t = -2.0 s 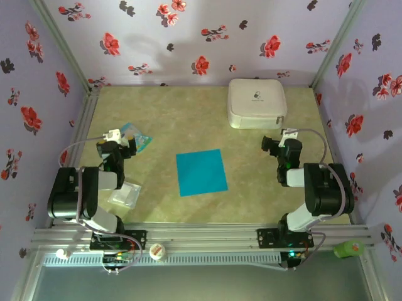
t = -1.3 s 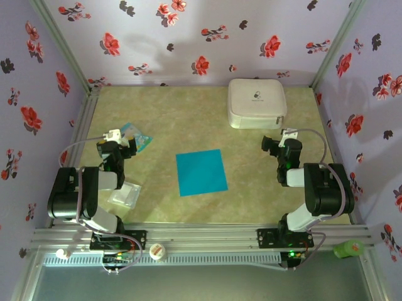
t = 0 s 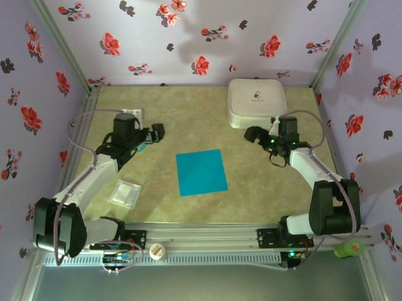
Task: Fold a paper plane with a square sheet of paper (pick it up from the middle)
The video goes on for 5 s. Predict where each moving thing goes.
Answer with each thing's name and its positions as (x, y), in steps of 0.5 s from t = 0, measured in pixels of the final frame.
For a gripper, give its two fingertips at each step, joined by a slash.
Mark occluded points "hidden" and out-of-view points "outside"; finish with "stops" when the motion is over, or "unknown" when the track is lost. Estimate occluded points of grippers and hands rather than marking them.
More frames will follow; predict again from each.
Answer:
robot's left gripper: (140, 128)/(160, 127) (178, 147)/(200, 151) (192, 160)/(213, 165) (190, 166)/(209, 172) (191, 163)/(208, 173) (191, 157)/(212, 160) (191, 163)/(211, 164) (191, 167)/(211, 168) (191, 168)/(211, 169) (191, 168)/(211, 169) (194, 167)/(208, 168)
robot's right gripper: (247, 134)/(263, 143) (241, 149)/(260, 157) (243, 152)/(261, 162) (244, 154)/(262, 165) (244, 156)/(262, 166) (244, 156)/(262, 166) (241, 157)/(259, 167) stops

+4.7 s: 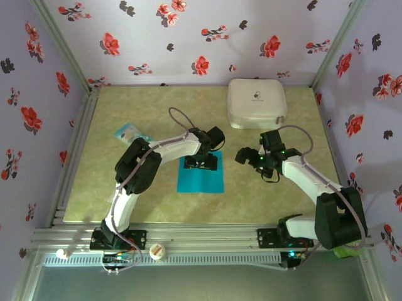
blue square sheet of paper: (200, 172) (203, 167) (206, 163) (209, 159) (214, 156) (213, 163) (211, 169) (207, 169) (206, 169) stops
robot's left gripper: (192, 168)/(210, 169) (196, 166)/(207, 167) (198, 165)/(206, 165) (203, 156)/(212, 155) (207, 154)/(213, 151) (208, 162)/(214, 160) (202, 168)/(210, 165) (195, 166)/(205, 164) (193, 165)/(202, 164) stops
robot's right gripper: (239, 160)/(257, 169) (240, 158)/(258, 168) (242, 156)/(261, 166) (248, 150)/(266, 161) (243, 148)/(260, 158) (235, 150)/(251, 159) (231, 154)/(243, 162) (228, 157)/(241, 165) (226, 157)/(239, 165) (225, 158)/(238, 165) (224, 159)/(237, 166)

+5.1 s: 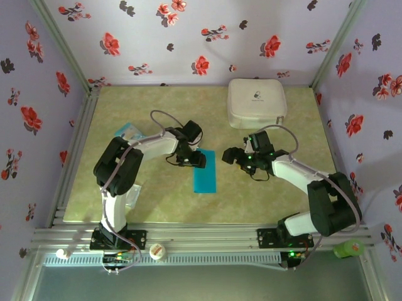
robot's right gripper: (224, 159)/(237, 166) (224, 159)/(238, 166) (224, 159)/(238, 167) (225, 160)/(239, 167) (226, 161)/(241, 168) (226, 161)/(241, 168) (228, 162)/(238, 167) (224, 167)/(224, 167) (213, 169)/(214, 169) stops

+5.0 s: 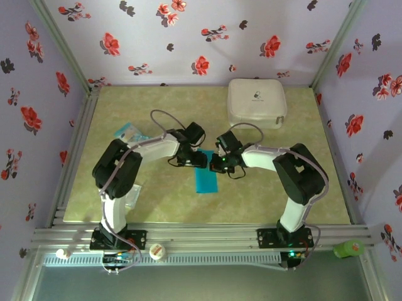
robot's left gripper: (190, 165)/(202, 165) (195, 149)/(196, 149) (204, 161)/(205, 161) (201, 167)/(201, 167) (198, 168)/(198, 168) (201, 171)/(201, 171) (198, 174)/(199, 174) (201, 175)/(201, 175) (198, 179)/(198, 179) (203, 175)/(203, 175) (198, 182)/(198, 182)

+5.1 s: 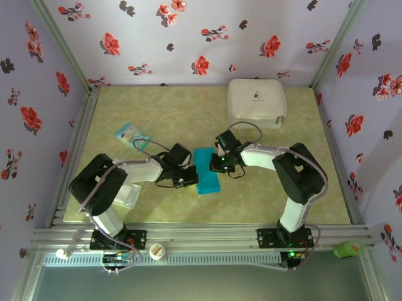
robot's left gripper: (198, 183)/(198, 183) (205, 179)/(205, 179) (200, 186)/(200, 186) (204, 184)/(204, 184) (199, 190)/(200, 190) (198, 192)/(198, 192) (202, 186)/(203, 185) (200, 192)/(201, 191) (199, 194)/(200, 194) (196, 172)/(196, 172) (200, 156)/(200, 155)

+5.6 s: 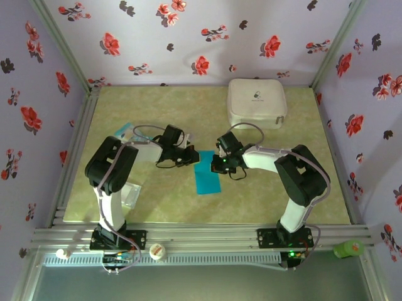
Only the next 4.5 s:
robot's left gripper: (200, 160)/(200, 160) (199, 161)/(199, 161) (198, 154)/(198, 154) (195, 154)/(195, 153) (189, 146)/(189, 146) (205, 150)/(205, 150) (199, 156)/(199, 155) (191, 150)/(191, 150) (198, 150)/(198, 149) (197, 153)/(197, 153)

